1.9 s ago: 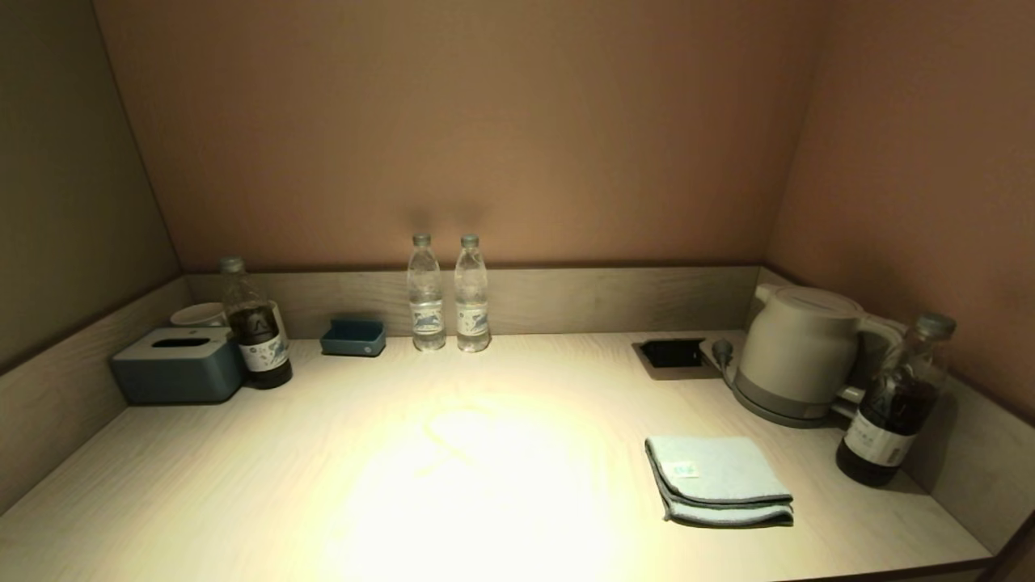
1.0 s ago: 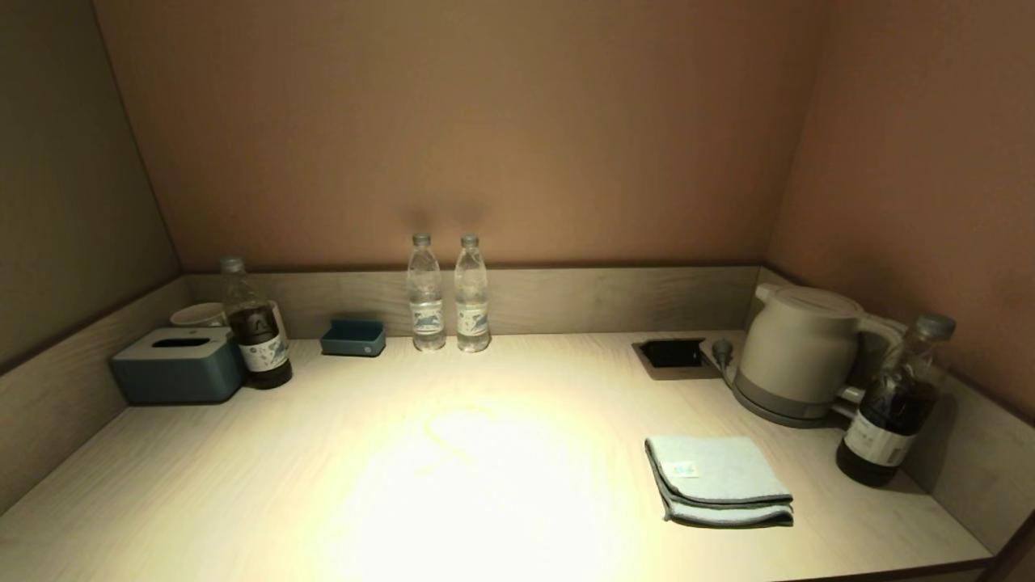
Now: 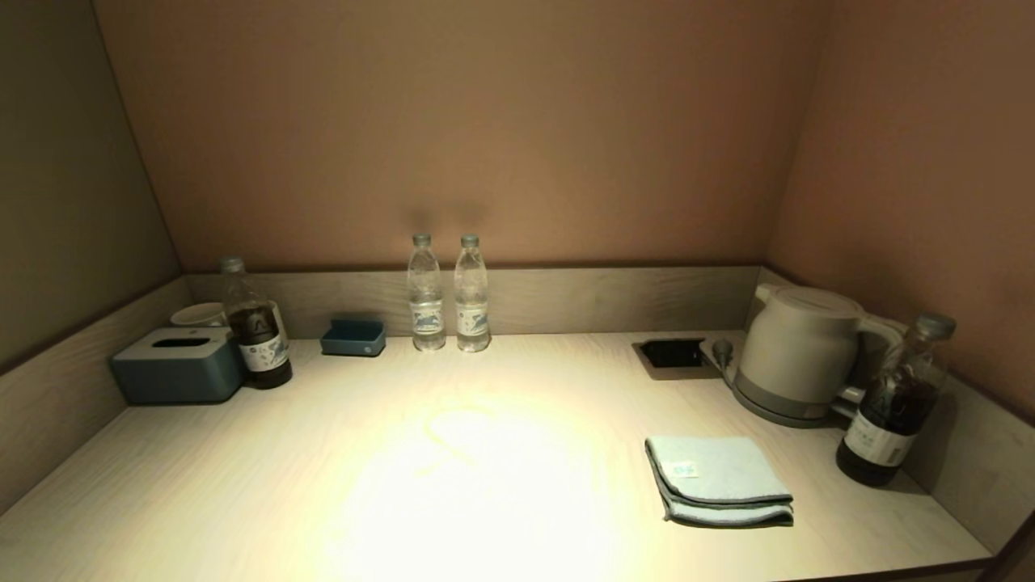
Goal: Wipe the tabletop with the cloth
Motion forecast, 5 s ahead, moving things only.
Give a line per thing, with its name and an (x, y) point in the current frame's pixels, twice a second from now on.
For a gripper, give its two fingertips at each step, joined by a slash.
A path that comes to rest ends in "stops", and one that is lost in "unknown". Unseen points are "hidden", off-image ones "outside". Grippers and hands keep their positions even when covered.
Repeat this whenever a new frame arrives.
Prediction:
robot's right gripper: outside outside (878, 510)/(879, 510) (816, 474)/(817, 474) (759, 454)/(759, 454) (724, 458)/(725, 458) (690, 456)/(734, 452) (675, 462)/(735, 457) (675, 474)/(740, 468) (689, 476)/(723, 473) (694, 465)/(701, 465)

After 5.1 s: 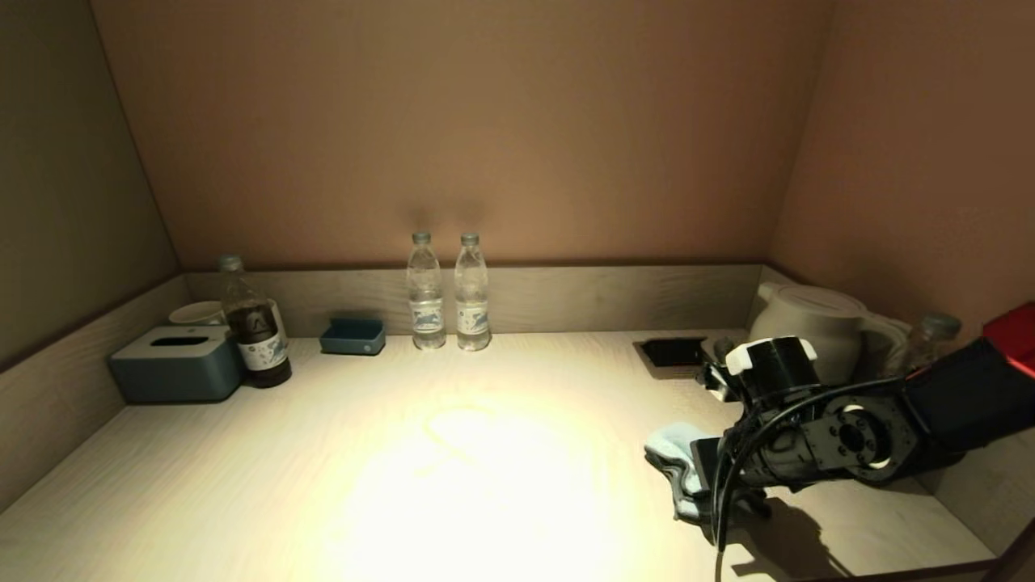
light blue cloth: (707, 475) (647, 407) (599, 419) (554, 451) (522, 472) (498, 485) (468, 479) (435, 462) (446, 429) (474, 410) (462, 433)
robot's right gripper: (692, 460)/(698, 459) (634, 390)/(641, 388) (563, 400)/(569, 398) (530, 436)/(537, 432) (504, 448)/(511, 444) (488, 472)/(495, 468) (449, 474)/(456, 469) (418, 440)/(424, 436) (441, 413)/(446, 410) (476, 401)/(481, 398) (484, 422)/(490, 419)

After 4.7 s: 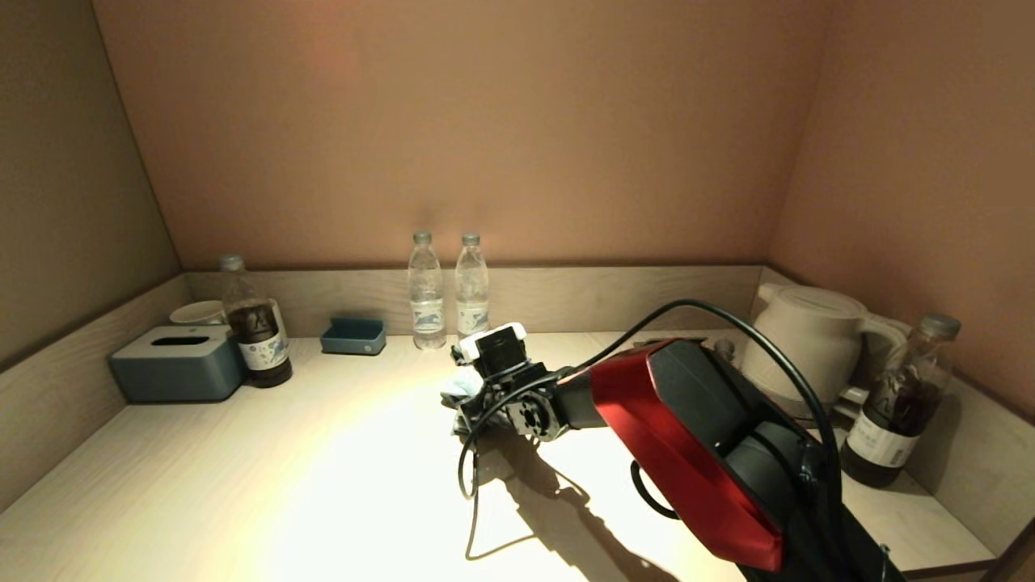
light blue cloth: (484, 406) (452, 446) (420, 487) (426, 475) (457, 429) (486, 404) (504, 422) (464, 468) (424, 465) (405, 458) (394, 466)
robot's right gripper: (482, 404)/(487, 402) (472, 441)/(478, 437) (411, 484)/(417, 479) (388, 472)/(394, 467) (435, 409)/(440, 405) (486, 391)/(491, 388) (501, 406)/(506, 403) (468, 453)/(474, 448) (403, 447)/(409, 442) (414, 421)/(419, 417) (421, 427)/(426, 423)

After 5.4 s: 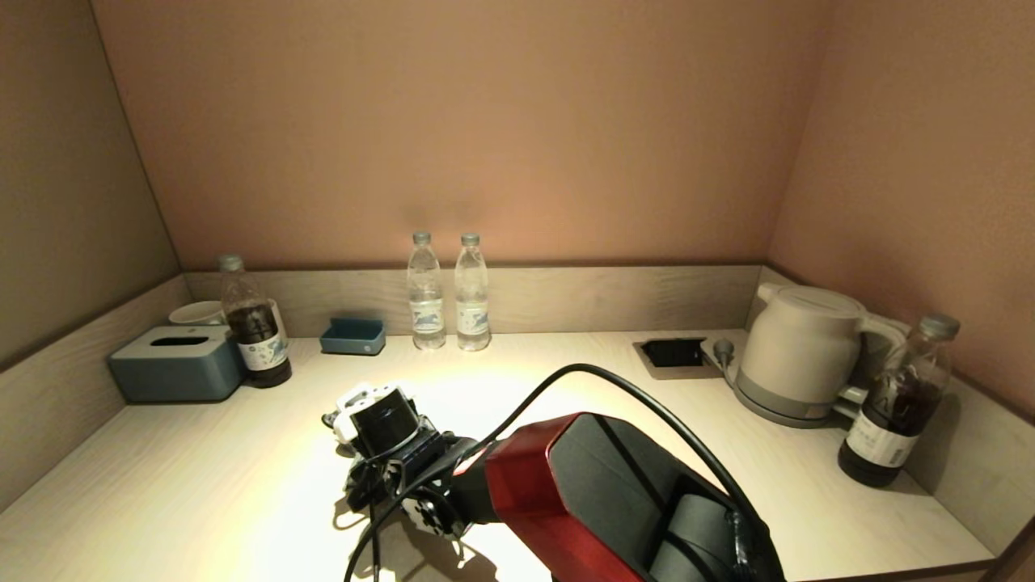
light blue cloth: (385, 472) (366, 503) (463, 440) (532, 422) (602, 405) (674, 423) (746, 447) (803, 465) (798, 464) (794, 466) (793, 471)
robot's right gripper: (368, 457)/(374, 452) (361, 473)/(368, 467) (458, 427)/(464, 424) (501, 419)/(507, 415) (581, 390)/(588, 387) (733, 379)/(741, 378) (780, 415)/(788, 415) (788, 450)/(797, 450) (783, 446)/(791, 446) (780, 449)/(789, 449) (760, 441)/(814, 444)

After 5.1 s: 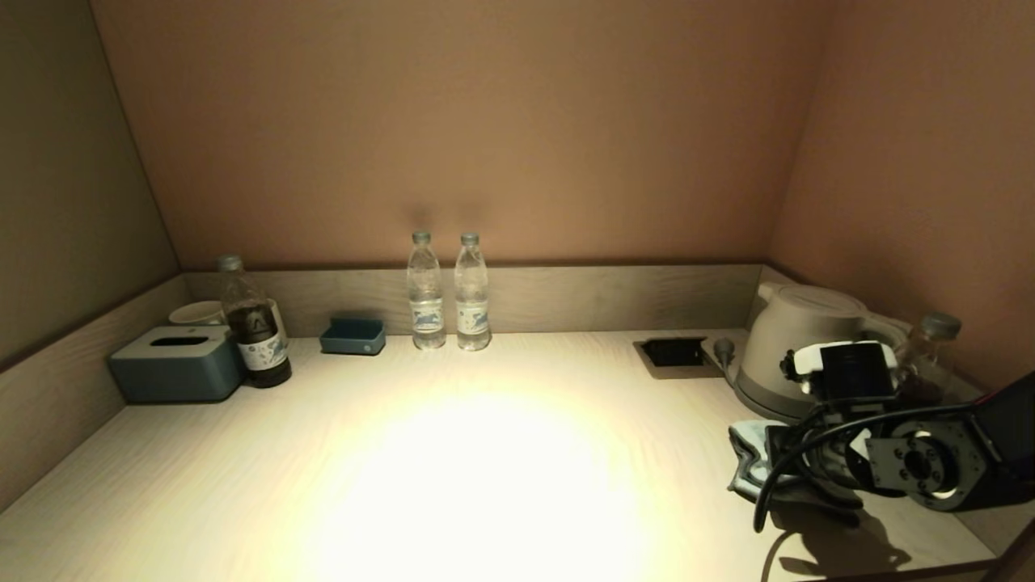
robot's right gripper: (760, 437)/(818, 440) (752, 379)/(837, 380) (792, 352)/(810, 351) (844, 344)/(845, 344) (975, 349)/(976, 349) outside outside outside outside outside outside

